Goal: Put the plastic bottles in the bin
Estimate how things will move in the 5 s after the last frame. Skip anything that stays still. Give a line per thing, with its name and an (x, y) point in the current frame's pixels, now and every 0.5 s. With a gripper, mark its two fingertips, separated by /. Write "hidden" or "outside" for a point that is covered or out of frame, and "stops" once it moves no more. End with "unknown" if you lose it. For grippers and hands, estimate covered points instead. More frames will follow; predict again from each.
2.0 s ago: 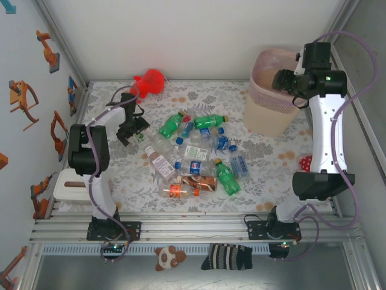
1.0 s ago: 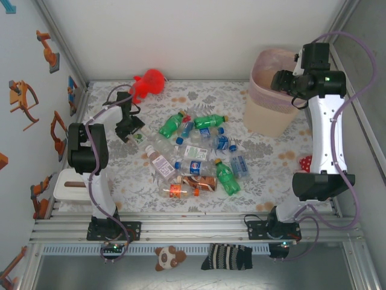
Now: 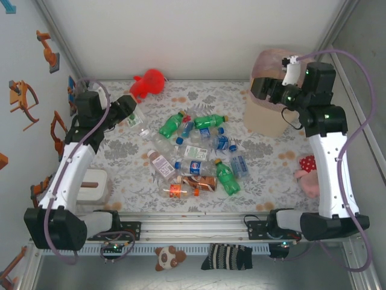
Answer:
clear bottle with green and white label: (136, 118) (162, 111) (176, 115) (180, 116) (186, 112) (214, 86) (244, 64) (285, 59) (276, 70) hidden hidden
robot's left gripper: (124, 108)/(134, 101) (159, 94)/(164, 101) (176, 98)/(175, 116) (181, 100)/(180, 119) (181, 102)/(180, 121) (169, 98)/(173, 121) (163, 102)/(174, 118) (162, 103)/(173, 118) (162, 106)/(173, 119) (163, 108)/(175, 120) (162, 112)/(174, 122)
robot's right gripper: (252, 82)/(266, 83) (214, 97)/(221, 86) (191, 129)/(190, 101) (179, 135)/(178, 112) (179, 133)/(178, 115) (183, 122)/(186, 106) (235, 64)/(250, 60) (275, 56)/(288, 62) (267, 72)/(278, 78) (258, 88)/(267, 94) (254, 94)/(266, 102)

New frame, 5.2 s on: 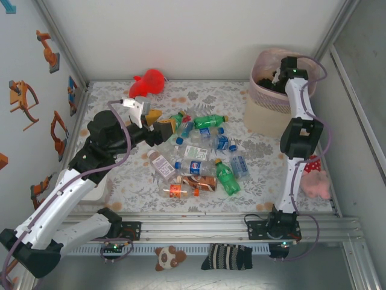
pinkish bottle with purple label: (161, 164) (161, 164) (161, 164) (161, 164) (161, 164) (161, 165) (160, 166) (158, 165) (149, 160) (151, 146) (168, 136)
robot's left gripper: (162, 112)/(174, 122) (160, 114)/(173, 122) (154, 125)/(169, 125) (142, 142)/(154, 135) (141, 152)/(150, 145) (146, 156)/(154, 150) (146, 158)/(154, 151) (146, 157)/(152, 152) (134, 148)/(141, 143) (135, 126)/(142, 124) (157, 109)/(162, 114)
robot's right gripper: (255, 93)/(267, 101) (264, 76)/(278, 85) (274, 63)/(290, 72) (271, 74)/(288, 82) (268, 77)/(284, 85) (268, 77)/(284, 84) (267, 77)/(283, 85) (268, 76)/(285, 84) (270, 75)/(287, 83) (250, 80)/(265, 83) (219, 99)/(228, 90)

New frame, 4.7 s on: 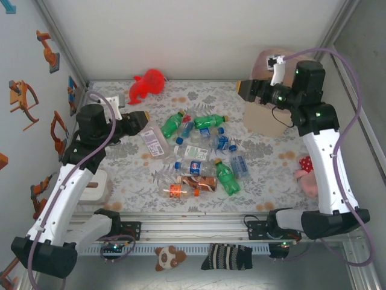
pinkish bottle with purple label: (153, 138) (177, 135) (180, 133) (180, 134) (180, 134) (189, 120) (227, 80) (276, 63) (292, 75) hidden hidden
robot's left gripper: (141, 115)/(147, 114) (168, 111)/(170, 118) (175, 112)/(176, 123) (176, 112)/(176, 124) (176, 113)/(176, 125) (163, 105)/(168, 129) (161, 107)/(170, 125) (162, 107)/(172, 124) (165, 108)/(175, 123) (165, 109)/(175, 124) (162, 111)/(173, 125)
robot's right gripper: (237, 84)/(250, 83) (208, 113)/(212, 98) (190, 142)/(188, 118) (185, 150)/(181, 130) (185, 149)/(182, 132) (185, 140)/(185, 126) (222, 86)/(232, 79) (271, 59)/(285, 63) (287, 69)/(301, 72) (286, 88)/(300, 90) (280, 99)/(294, 102)

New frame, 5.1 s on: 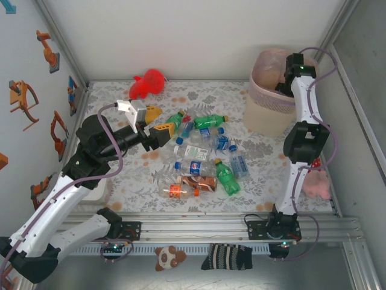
clear unlabelled bottle: (162, 145) (162, 145) (162, 145) (162, 145) (162, 145) (162, 145) (162, 145) (161, 145) (155, 141) (154, 135) (160, 130)
robot's left gripper: (162, 111)/(173, 125) (164, 113)/(176, 126) (162, 114)/(176, 122) (145, 122)/(159, 120) (147, 134)/(156, 130) (151, 135)/(158, 131) (151, 138)/(158, 134) (152, 138)/(158, 134) (150, 136)/(154, 133) (143, 113)/(148, 112) (159, 101)/(162, 104)
robot's right gripper: (279, 99)/(294, 102) (279, 95)/(297, 99) (287, 77)/(307, 82) (293, 67)/(315, 73) (287, 75)/(308, 81) (287, 75)/(307, 82) (286, 75)/(307, 82) (286, 75)/(306, 81) (286, 73)/(306, 80) (267, 75)/(285, 78) (220, 93)/(230, 83)

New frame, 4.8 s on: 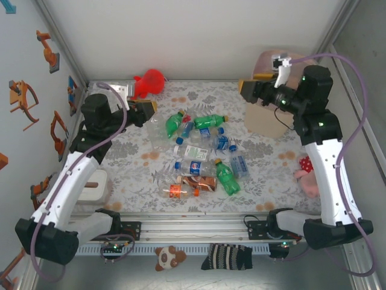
clear unlabelled bottle: (157, 130) (164, 129) (171, 129) (172, 128) (173, 127) (196, 94) (247, 59) hidden hidden hidden hidden
robot's left gripper: (151, 102)/(155, 104) (164, 99)/(167, 104) (167, 99)/(168, 106) (167, 100)/(168, 107) (166, 100)/(167, 109) (150, 94)/(158, 113) (153, 97)/(162, 114) (157, 103)/(165, 117) (159, 104)/(168, 117) (163, 106)/(171, 117) (162, 105)/(171, 116)
robot's right gripper: (239, 82)/(253, 78) (197, 113)/(203, 97) (176, 138)/(178, 116) (171, 150)/(169, 131) (170, 148)/(169, 133) (181, 119)/(185, 107) (240, 54)/(250, 57) (272, 56)/(276, 68) (279, 68)/(278, 80) (276, 69)/(271, 87) (284, 57)/(277, 78)

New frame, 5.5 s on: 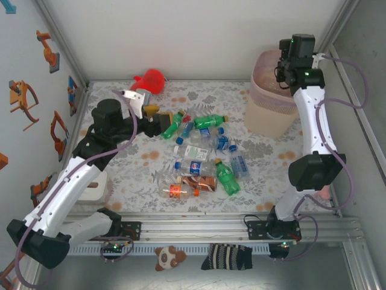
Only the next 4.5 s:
green bottle with yellow cap: (172, 124) (172, 124) (172, 124) (172, 124) (172, 124) (173, 124) (170, 117) (174, 109) (183, 104) (191, 100)
robot's left gripper: (159, 107)/(171, 115) (153, 117)/(166, 121) (158, 118)/(170, 123) (162, 123)/(173, 128) (163, 127)/(173, 132) (163, 132)/(172, 136) (161, 132)/(170, 136) (162, 113)/(172, 117) (181, 108)/(187, 116) (190, 111)/(194, 121)
robot's right gripper: (284, 46)/(282, 69) (259, 53)/(269, 66) (255, 69)/(267, 78) (258, 74)/(271, 83) (257, 79)/(269, 87) (257, 79)/(269, 87) (257, 77)/(269, 86) (242, 77)/(253, 82) (216, 82)/(225, 78) (201, 84)/(208, 76)

